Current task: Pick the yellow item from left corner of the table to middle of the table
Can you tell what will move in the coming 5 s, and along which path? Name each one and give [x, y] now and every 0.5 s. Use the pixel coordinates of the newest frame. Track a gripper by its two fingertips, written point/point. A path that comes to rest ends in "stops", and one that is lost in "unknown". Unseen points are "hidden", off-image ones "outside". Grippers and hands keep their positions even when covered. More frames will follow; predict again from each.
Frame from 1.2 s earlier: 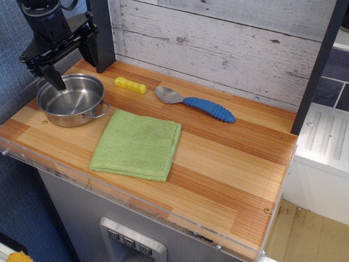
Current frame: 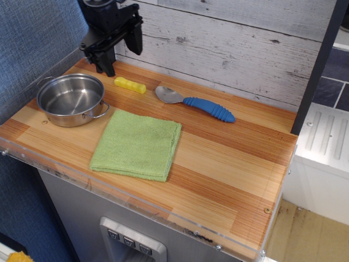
yellow crinkle-cut toy fry: [130, 85] [130, 85] [130, 85] [131, 85] [134, 84] [146, 84] [174, 113] [197, 157] [197, 180] [187, 176] [185, 175]
black robot gripper: [111, 75]/[139, 54] [120, 87]/[145, 67] [125, 98]/[148, 82] [129, 95]/[143, 84] [134, 91]/[143, 84] [145, 93]/[154, 84] [171, 123]/[183, 114] [194, 168]/[207, 159] [194, 190]/[207, 181] [178, 188]/[202, 174] [168, 185]/[205, 165]

